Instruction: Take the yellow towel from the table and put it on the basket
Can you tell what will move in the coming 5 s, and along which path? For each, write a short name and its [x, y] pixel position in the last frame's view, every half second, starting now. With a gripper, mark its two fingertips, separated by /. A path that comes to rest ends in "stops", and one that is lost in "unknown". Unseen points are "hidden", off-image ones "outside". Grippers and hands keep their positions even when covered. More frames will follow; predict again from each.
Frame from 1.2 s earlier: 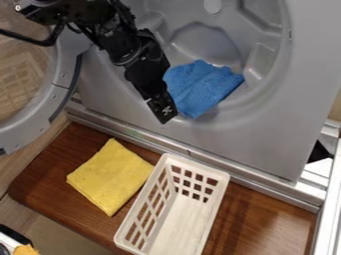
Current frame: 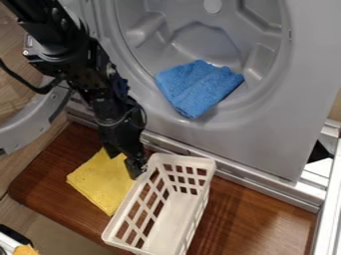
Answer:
yellow towel: [110, 176] [110, 176] [110, 176] [110, 176] [111, 175] [112, 173] [117, 152] [156, 145] [183, 173] [188, 196] [184, 208]
white plastic basket: [162, 208] [154, 206] [170, 210] [177, 212] stops
black robot gripper: [134, 178]/[112, 158] [129, 184]/[106, 164] [130, 168]/[107, 147] [128, 174]/[106, 152] [128, 175]/[112, 161] [129, 172]/[121, 167] [132, 148]/[125, 146] [169, 144]/[163, 141] [198, 176]/[190, 171] [204, 205]/[196, 200] [200, 220]/[192, 215]

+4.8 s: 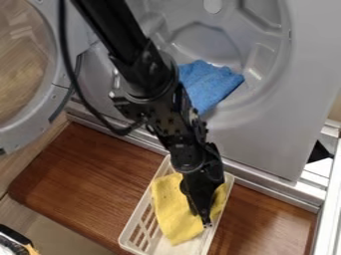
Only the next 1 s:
black robot gripper: [201, 219]/[194, 213] [199, 219]/[191, 214] [205, 208]/[195, 202]

